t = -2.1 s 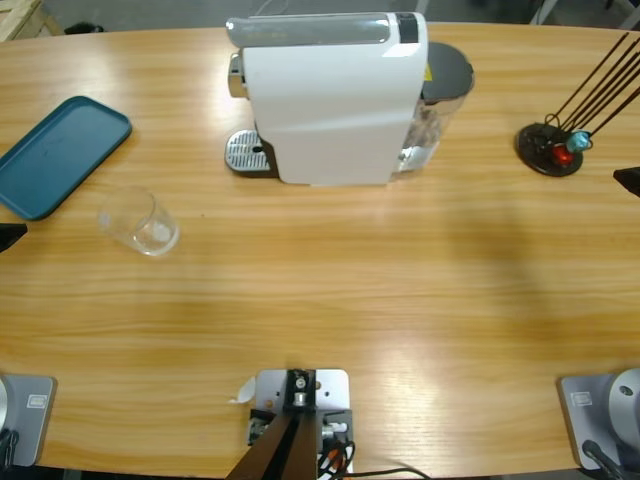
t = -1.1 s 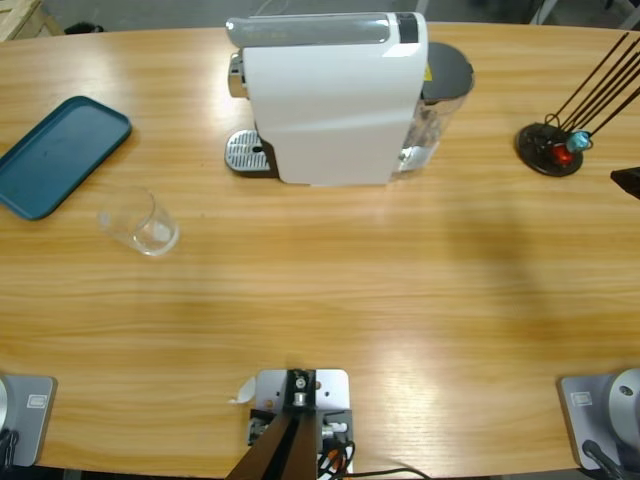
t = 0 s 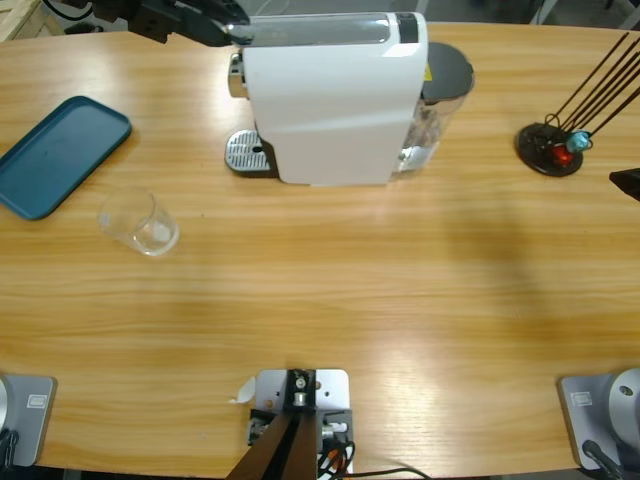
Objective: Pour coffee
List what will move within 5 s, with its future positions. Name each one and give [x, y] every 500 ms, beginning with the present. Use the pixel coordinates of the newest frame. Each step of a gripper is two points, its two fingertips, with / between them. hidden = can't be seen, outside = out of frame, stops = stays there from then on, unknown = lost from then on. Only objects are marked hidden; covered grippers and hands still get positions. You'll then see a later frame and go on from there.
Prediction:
silver coffee machine lever: [308, 31] [308, 31] [308, 30] [322, 24] [379, 8] stops
robot's left gripper: [215, 15]/[219, 10] [211, 15]/[215, 9] [210, 11]/[210, 11] outside outside [80, 119]/[95, 214] [100, 126]/[118, 213] [165, 79]/[192, 157] [165, 84]/[192, 161] [166, 90]/[192, 166] [167, 107]/[192, 183]
robot's right gripper: outside outside outside outside outside outside [584, 143]/outside [568, 150]/[619, 160] [571, 148]/[610, 156] [578, 149]/[603, 153] [583, 147]/[592, 149]

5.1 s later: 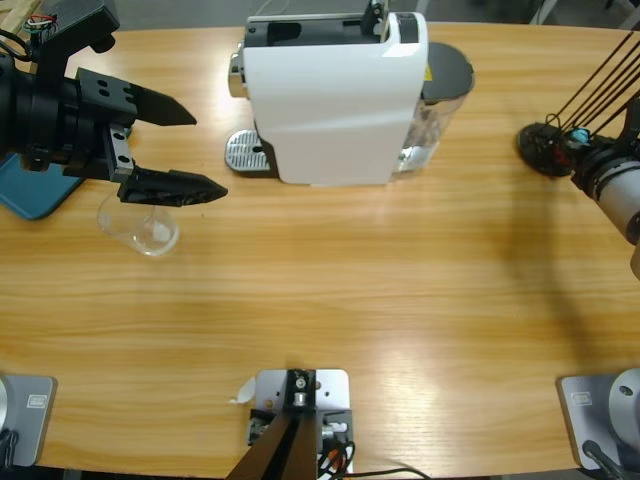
blue coffee capsule: [579, 138] [579, 137] [579, 136] [603, 112] [624, 94] hidden hidden [622, 12] hidden [238, 4] [243, 5]
robot's left gripper: [167, 107]/[192, 183] [167, 107]/[192, 183] [168, 108]/[192, 185] [164, 118]/[188, 194] [170, 127]/[192, 206] [172, 138]/[194, 217] [169, 136]/[192, 215] [143, 120]/[168, 200] [47, 135]/[62, 229] [3, 144]/[18, 233] [1, 145]/[19, 231]
robot's right gripper: [583, 147]/[592, 149] [588, 147]/[588, 147] [590, 147]/[590, 147] [613, 124]/[613, 124] [638, 110]/[638, 110] outside outside outside outside outside outside

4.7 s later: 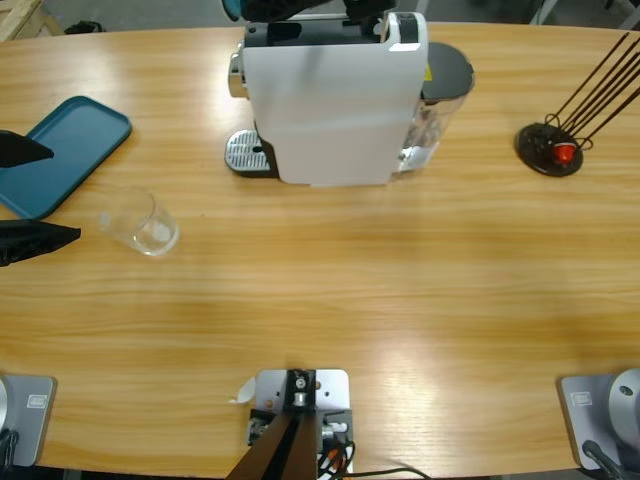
silver coffee machine lever: [379, 8] [379, 8] [379, 8] [379, 8] [379, 8] [379, 8] [379, 8] [379, 8] [365, 8] [348, 8] [333, 17]
blue coffee capsule: [238, 4] [246, 6] [258, 14] [269, 21] hidden hidden hidden hidden hidden hidden hidden
robot's left gripper: [1, 144]/[18, 231] [1, 144]/[19, 228] outside/[18, 222] [1, 147]/[23, 226] [1, 146]/[23, 225] [0, 146]/[22, 224] outside/[11, 226] outside/[9, 240] outside/[3, 243] outside outside
robot's right gripper: outside outside outside [291, 49]/outside [290, 42]/outside outside outside outside outside outside outside

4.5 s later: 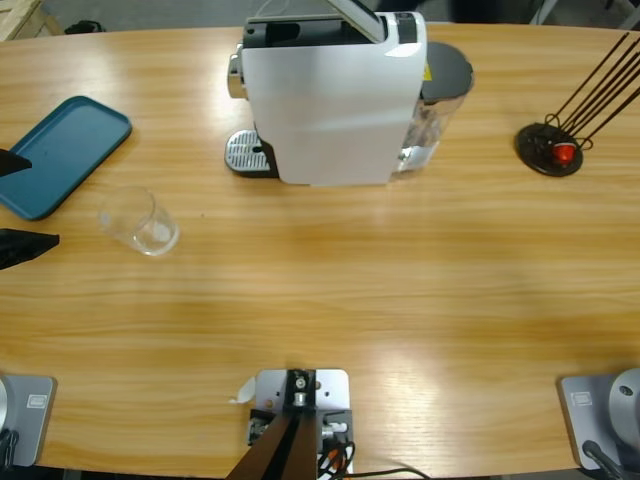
silver coffee machine lever: [348, 8] [333, 17] [317, 26] [308, 31] stops
clear glass cup: [138, 221] [138, 221] [138, 221] [138, 221] [138, 221] [138, 221] [138, 221] [138, 221] [138, 209] [147, 170] [183, 126]
robot's left gripper: outside outside outside outside outside/[1, 211] [21, 198]/[61, 254] [69, 194]/[108, 245] [87, 195]/[126, 240] [103, 199]/[121, 218] [114, 174]/[120, 182] [156, 93]/[161, 100]
robot's right gripper: outside outside [266, 18]/[266, 18] [225, 28]/[295, 28] outside outside outside outside outside outside outside

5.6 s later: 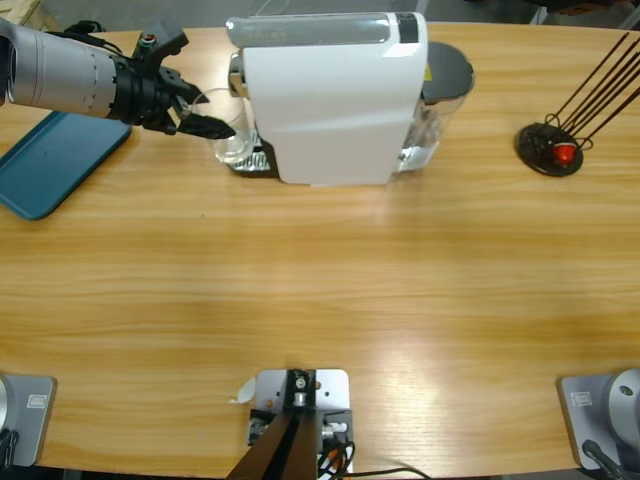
clear glass cup: [224, 125] [231, 131] [236, 135] stops
robot's left gripper: [203, 102]/[207, 109] [216, 108]/[225, 124] [217, 97]/[242, 143] [200, 81]/[229, 128] [168, 63]/[202, 113] [89, 133]/[137, 145] [91, 162]/[140, 177] [98, 166]/[146, 186] [98, 168]/[146, 189] [98, 169]/[145, 190] [97, 175]/[144, 196]
robot's right gripper: outside outside outside outside outside outside outside outside outside [426, 0]/[426, 0] [417, 5]/[434, 3]

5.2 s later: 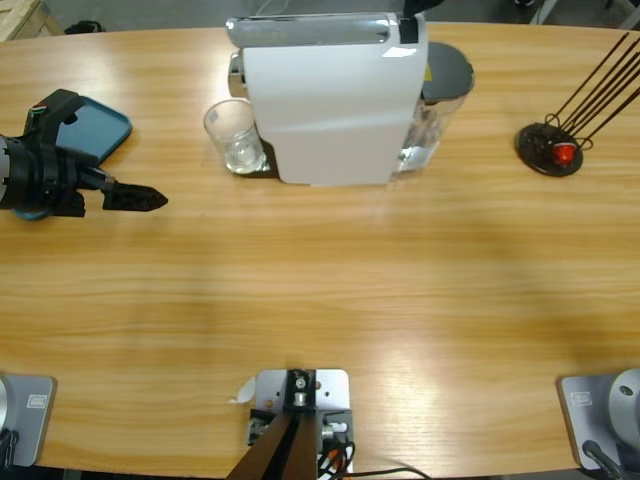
robot's left gripper: [97, 175]/[144, 196] [87, 164]/[134, 189] [74, 148]/[116, 188] [76, 127]/[118, 175] [75, 89]/[119, 136] [77, 86]/[120, 142] [80, 80]/[123, 137] [89, 83]/[131, 140] [98, 76]/[138, 136] [97, 71]/[137, 128] [109, 75]/[144, 139]
robot's right gripper: outside outside [474, 111]/[531, 75] [506, 130]/[563, 87] [504, 152]/[559, 108] [504, 152]/[559, 107] [504, 158]/[559, 114] [504, 158]/[559, 114] [495, 156]/[549, 113] [484, 155]/[538, 113] [483, 155]/[537, 113]

